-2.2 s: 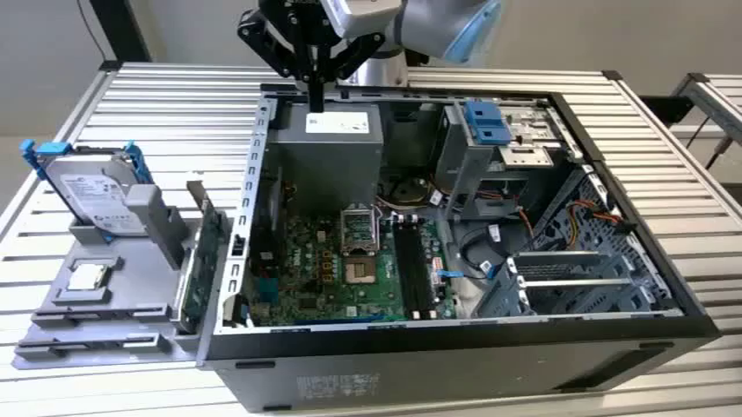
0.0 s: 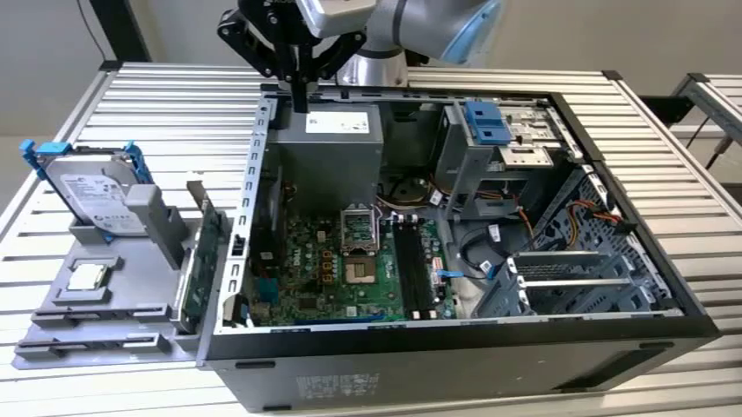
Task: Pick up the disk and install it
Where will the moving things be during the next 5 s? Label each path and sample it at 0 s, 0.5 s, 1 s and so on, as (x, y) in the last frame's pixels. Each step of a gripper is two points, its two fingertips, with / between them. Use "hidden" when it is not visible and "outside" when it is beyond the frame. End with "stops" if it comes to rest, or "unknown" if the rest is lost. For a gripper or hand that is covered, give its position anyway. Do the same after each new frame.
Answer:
gripper: (299, 109)/(299, 109) (286, 110)/(286, 110) (272, 110)/(272, 110) (250, 110)/(250, 110) (227, 111)/(227, 111) (206, 111)/(206, 111) (183, 112)/(183, 112) (161, 114)/(161, 114) (142, 112)/(142, 112) (135, 111)/(135, 111) (128, 111)/(128, 111)

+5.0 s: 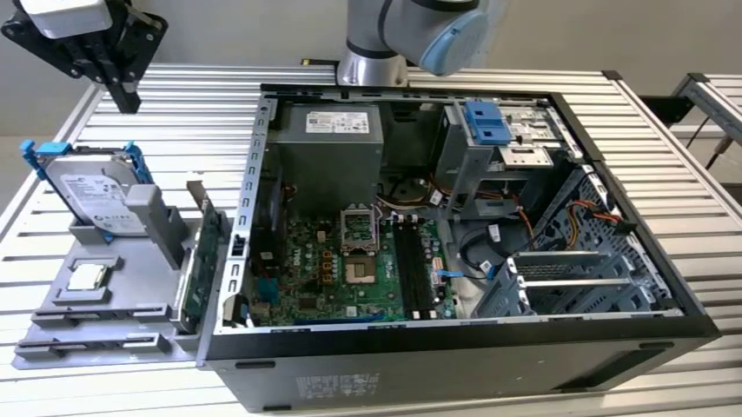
gripper: (128, 111)/(128, 111) (116, 110)/(116, 110) (100, 111)/(100, 111) (83, 112)/(83, 112) (69, 113)/(69, 113) (60, 115)/(60, 115) (47, 117)/(47, 117) (31, 118)/(31, 118) stops

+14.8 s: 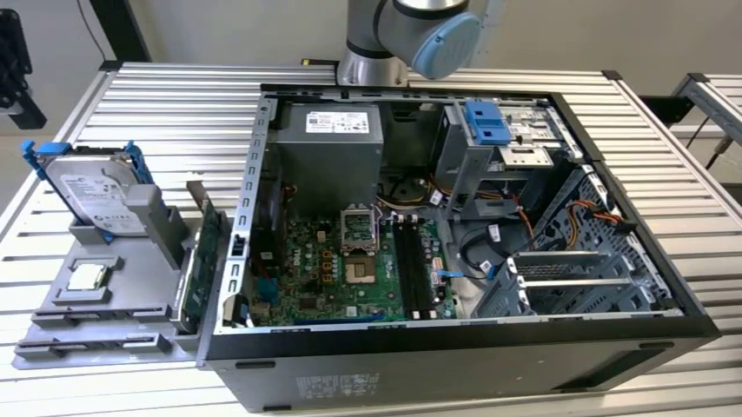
gripper: (30, 129)/(30, 129) (31, 128)/(31, 128) (33, 129)/(33, 129) (32, 129)/(32, 129) (37, 109)/(19, 140) (41, 93)/(8, 149) (41, 93)/(8, 149) (42, 93)/(9, 149) (45, 98)/(13, 154) (50, 105)/(19, 161) (55, 112)/(25, 168)

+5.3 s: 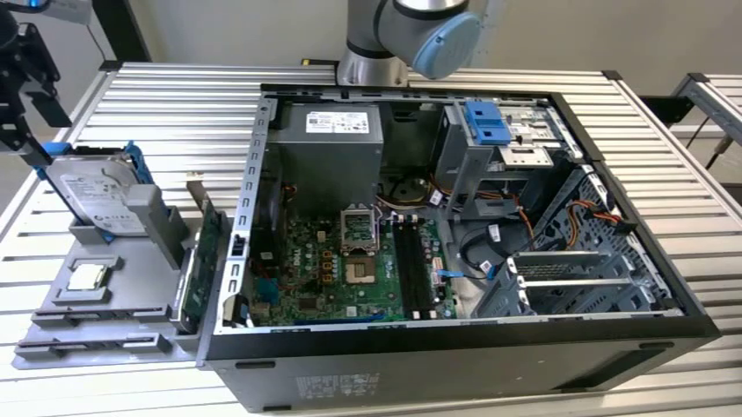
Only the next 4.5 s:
gripper: (57, 116)/(28, 172) (61, 122)/(33, 178) (64, 128)/(37, 184) (66, 134)/(39, 190) (69, 140)/(44, 195) (71, 142)/(46, 197) (74, 146)/(49, 201) (75, 149)/(51, 204) (76, 149)/(52, 204) (70, 182)/(70, 182)

